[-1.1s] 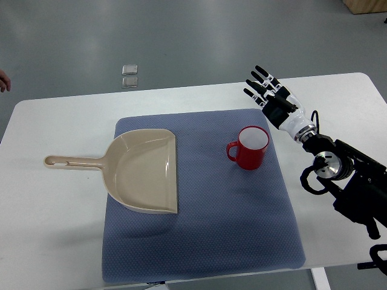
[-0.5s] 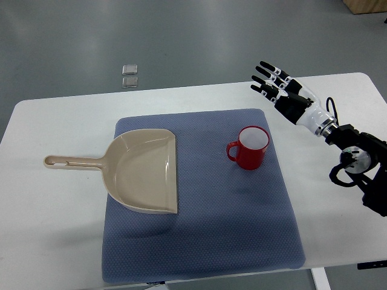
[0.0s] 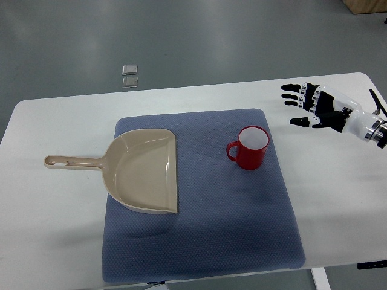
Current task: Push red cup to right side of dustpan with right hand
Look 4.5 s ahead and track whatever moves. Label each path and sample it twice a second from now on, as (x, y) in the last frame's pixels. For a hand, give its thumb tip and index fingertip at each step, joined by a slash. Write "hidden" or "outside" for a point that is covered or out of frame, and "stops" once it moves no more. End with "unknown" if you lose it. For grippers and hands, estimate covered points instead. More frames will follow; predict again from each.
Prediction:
red cup: (250, 148) (250, 148) (250, 148) (250, 149) (247, 151) (238, 152) (220, 155) (203, 159) (197, 162) (194, 163)
right robot hand: (290, 121)/(282, 88) (273, 152)/(264, 118) (258, 155)/(251, 121) (247, 159)/(242, 125) (240, 160)/(236, 127) (228, 161)/(226, 127) (207, 164)/(206, 129) (191, 169)/(189, 133) (185, 173)/(182, 136) (182, 173)/(179, 136)

